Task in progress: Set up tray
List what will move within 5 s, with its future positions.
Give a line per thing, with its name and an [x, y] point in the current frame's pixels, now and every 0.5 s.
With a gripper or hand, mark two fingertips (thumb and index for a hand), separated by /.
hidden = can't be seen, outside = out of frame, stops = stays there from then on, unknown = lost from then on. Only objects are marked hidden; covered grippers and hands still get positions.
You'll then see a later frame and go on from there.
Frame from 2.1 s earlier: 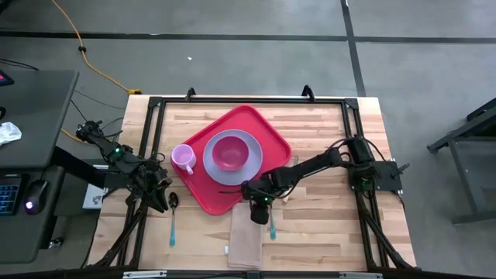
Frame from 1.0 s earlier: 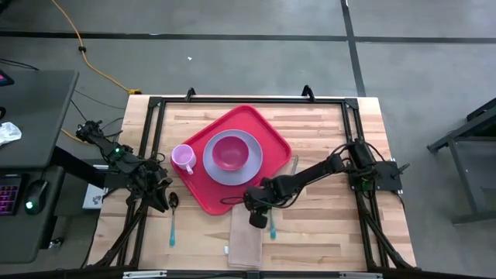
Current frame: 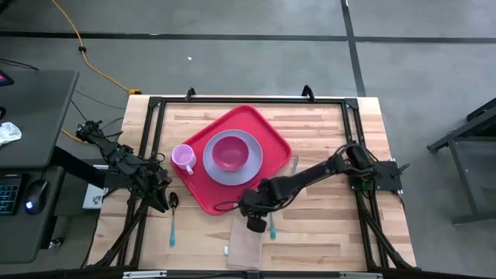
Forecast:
folded pale pink napkin: [246, 235] [250, 226] [253, 213] [257, 203] stops
robot's right gripper: [256, 211]/[256, 211] [258, 202]/[258, 202] [260, 188]/[260, 188] [259, 168]/[259, 168] [262, 167]/[262, 167] [261, 173]/[262, 168] [259, 174]/[261, 164] [256, 177]/[259, 166] [264, 179]/[267, 169] [269, 181]/[270, 171] [261, 170]/[263, 162]

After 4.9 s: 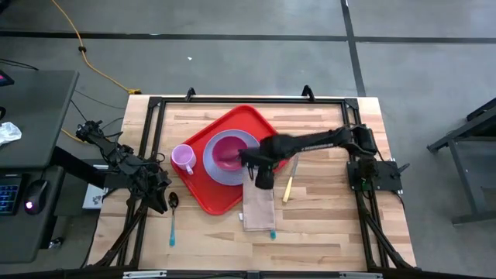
robot's right gripper: [264, 172]/[265, 163] [266, 168]/[267, 161] [273, 165]/[274, 159] [272, 166]/[272, 161] [271, 166]/[270, 160] [265, 168]/[264, 163] [265, 171]/[265, 166] [265, 175]/[264, 171] [262, 174]/[262, 169] [262, 176]/[261, 171] [264, 180]/[263, 176]

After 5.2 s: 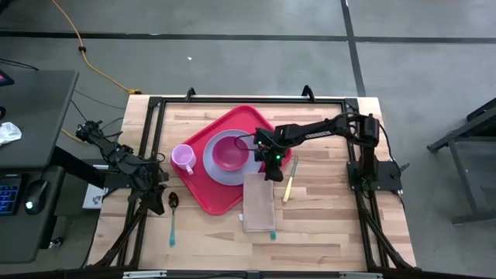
folded pale pink napkin: [259, 201] [259, 201] [258, 201] [258, 198] [258, 193] [260, 185] [261, 174] [269, 158] [285, 155] [293, 153] [293, 154]
robot's right gripper: [264, 181]/[263, 176] [263, 180]/[263, 178] [261, 178]/[261, 178] [262, 178]/[262, 178] [263, 177]/[263, 177] [267, 175]/[267, 175] [272, 167]/[272, 167] [278, 149]/[278, 149] [294, 146]/[294, 146] [303, 140]/[303, 140] [301, 141]/[301, 141]

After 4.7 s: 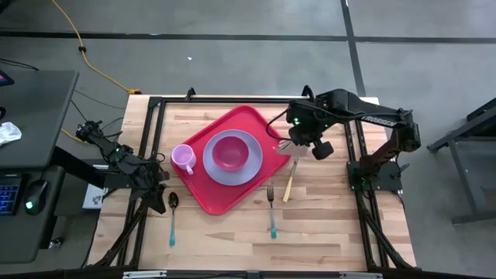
folded pale pink napkin: [293, 149] [293, 158] [285, 155] [284, 158] [283, 161] [279, 158] [276, 153] [273, 148] [270, 145] stops
human hand: outside outside outside outside outside outside outside [285, 277]/[288, 275] [284, 277]/[284, 272] [281, 277]/[280, 269] [279, 276]/[278, 267]
robot's right gripper: [302, 139]/[302, 139] [295, 142]/[295, 142] [290, 142]/[290, 142] [292, 145]/[292, 145] [286, 145]/[286, 145] [276, 135]/[276, 135] [268, 127]/[268, 127] [266, 125]/[266, 125] [263, 120]/[263, 120] [262, 122]/[262, 122] [260, 123]/[260, 123]

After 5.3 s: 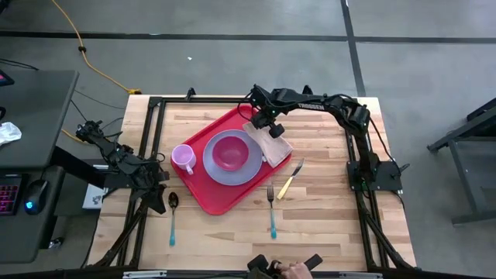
human hand: [278, 275]/[277, 266] [277, 277]/[275, 272] [277, 277]/[277, 269] [274, 272]/[273, 261] [273, 276]/[271, 266] [272, 271]/[271, 261] [270, 272]/[268, 263] [270, 272]/[267, 263] [269, 273]/[267, 263] [267, 273]/[265, 263] [264, 271]/[263, 261]
robot's right gripper: [259, 123]/[259, 123] [257, 127]/[257, 127] [260, 126]/[260, 126] [256, 120]/[256, 120] [256, 126]/[256, 126] [257, 122]/[257, 122] [255, 122]/[255, 122] [254, 122]/[254, 122] [253, 122]/[253, 122] [254, 122]/[253, 121] [252, 118]/[249, 114]

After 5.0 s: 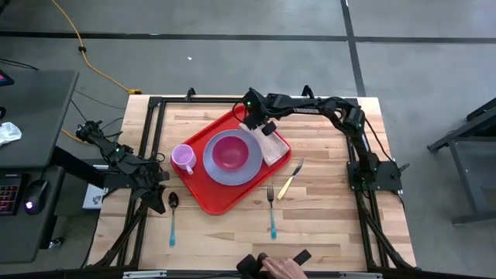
human hand: [264, 270]/[263, 260] [266, 277]/[266, 273] outside outside outside outside outside outside outside outside outside
robot's left gripper: [163, 213]/[161, 214] [163, 213]/[161, 214] [163, 213]/[161, 214] [163, 213]/[161, 214] [163, 213]/[161, 214] [163, 213]/[161, 214] [164, 213]/[161, 214] [164, 212]/[162, 213] [158, 216]/[155, 217] [156, 217]/[152, 219] [162, 213]/[157, 216]
robot's right gripper: [252, 118]/[250, 114] [253, 132]/[250, 128] [254, 140]/[251, 136] [254, 144]/[252, 140] [255, 142]/[252, 137] [257, 139]/[254, 134] [264, 142]/[262, 137] [269, 169]/[268, 163] [265, 196]/[266, 190] [266, 214]/[269, 210] [262, 206]/[266, 203]

